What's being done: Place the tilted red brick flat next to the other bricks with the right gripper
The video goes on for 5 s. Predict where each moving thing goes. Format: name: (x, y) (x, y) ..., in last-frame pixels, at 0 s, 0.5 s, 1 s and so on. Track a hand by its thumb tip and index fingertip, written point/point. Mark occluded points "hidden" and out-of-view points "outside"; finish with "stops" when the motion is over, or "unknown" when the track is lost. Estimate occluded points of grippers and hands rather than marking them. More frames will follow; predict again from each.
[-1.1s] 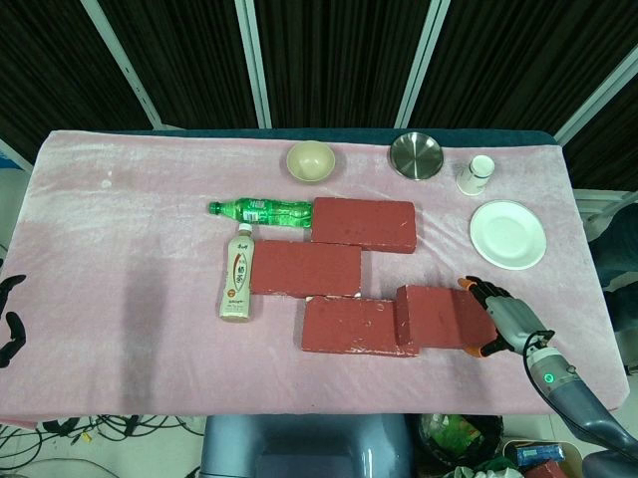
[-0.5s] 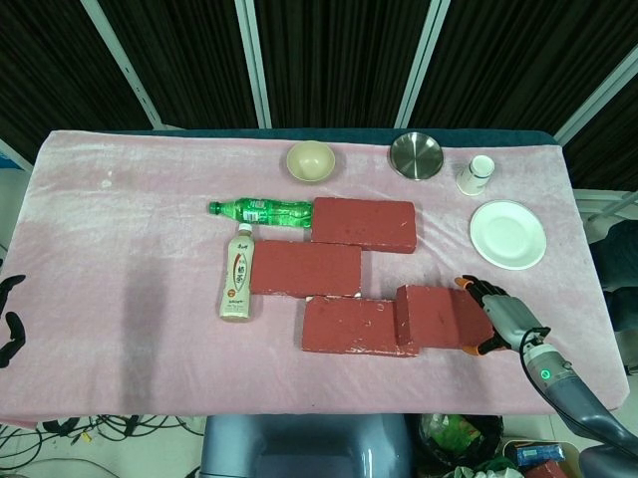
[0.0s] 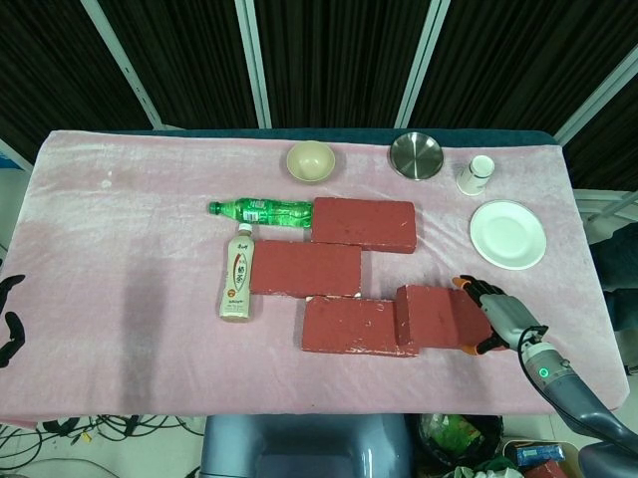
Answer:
red brick: (452, 318) (452, 318) (452, 318) (452, 318) (452, 317) (452, 314) (453, 310) (454, 296) (446, 276) (438, 267) (432, 271)
right robot hand: (463, 348)/(454, 280) (457, 347)/(448, 279) (454, 347)/(444, 279) (452, 347)/(441, 280) (452, 347)/(441, 281) (452, 344)/(441, 279) (452, 340)/(442, 276) (452, 325)/(439, 262) (439, 304)/(427, 242) (426, 293)/(419, 233) (418, 297)/(412, 238)

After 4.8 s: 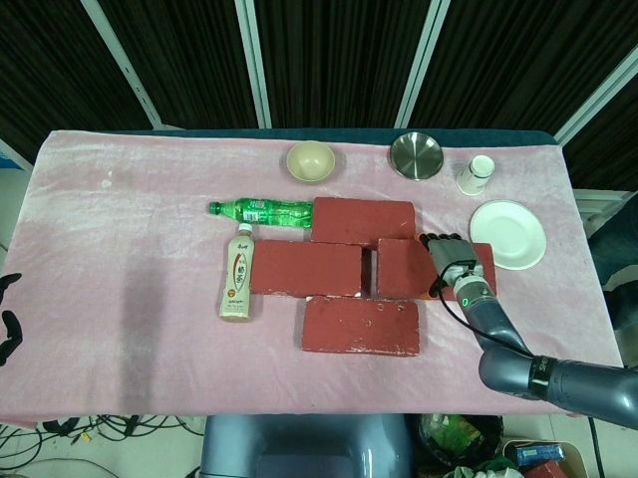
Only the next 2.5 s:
red brick: (436, 270) (426, 272) (421, 271) (417, 272) stops
right robot hand: (422, 296)/(416, 237) (414, 298)/(407, 239) (409, 296)/(402, 237) (404, 297)/(398, 239) stops

